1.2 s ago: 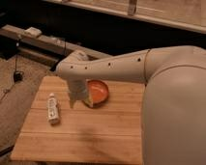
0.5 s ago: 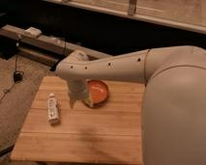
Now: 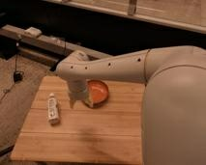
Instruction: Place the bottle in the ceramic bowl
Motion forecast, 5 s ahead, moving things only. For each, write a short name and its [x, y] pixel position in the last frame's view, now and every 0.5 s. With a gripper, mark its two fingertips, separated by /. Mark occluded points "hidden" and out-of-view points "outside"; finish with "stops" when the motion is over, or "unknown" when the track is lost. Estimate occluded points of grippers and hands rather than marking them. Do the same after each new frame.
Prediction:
small white bottle: [53, 109] [53, 109] [53, 109] [53, 109] [53, 109] [53, 109] [53, 109] [53, 109] [52, 109] [52, 106] [53, 99]
robot's right gripper: [72, 109]/[92, 107] [72, 109]/[92, 107] [72, 109]/[92, 107] [62, 113]/[82, 109] [45, 119]/[65, 113] [39, 120]/[58, 113] [42, 117]/[60, 110] [43, 116]/[60, 109] [44, 115]/[60, 109] [50, 112]/[54, 110] [52, 103]/[53, 102]

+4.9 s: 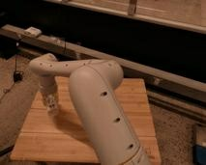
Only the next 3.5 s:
small white bottle: [52, 101] [59, 91] [69, 83] [77, 79] [85, 78] [88, 80] [92, 82] [94, 86]
robot's right gripper: [51, 105]/[53, 104] [58, 94]/[60, 94] [67, 86]/[69, 86] [77, 82]/[78, 82] [83, 81]/[86, 81] [83, 83]/[96, 83] [84, 85]/[103, 85] [86, 85]/[104, 85]

